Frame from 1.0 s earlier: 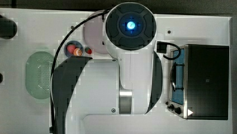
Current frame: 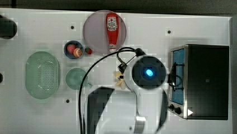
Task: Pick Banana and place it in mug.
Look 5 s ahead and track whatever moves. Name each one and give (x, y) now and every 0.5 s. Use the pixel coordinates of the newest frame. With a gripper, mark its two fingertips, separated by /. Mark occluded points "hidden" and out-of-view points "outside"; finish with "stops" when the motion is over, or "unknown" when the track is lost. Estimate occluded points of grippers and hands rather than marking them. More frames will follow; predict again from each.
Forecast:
gripper: (140, 89)/(126, 73) (134, 81)/(119, 73) (133, 81)/(119, 75) (129, 81)/(117, 76) (126, 79)/(120, 77) (129, 83)/(122, 81) (105, 72)/(94, 68) (63, 92)/(55, 88) (76, 93)/(69, 88) (81, 88)/(68, 77) (89, 90)/(75, 76)

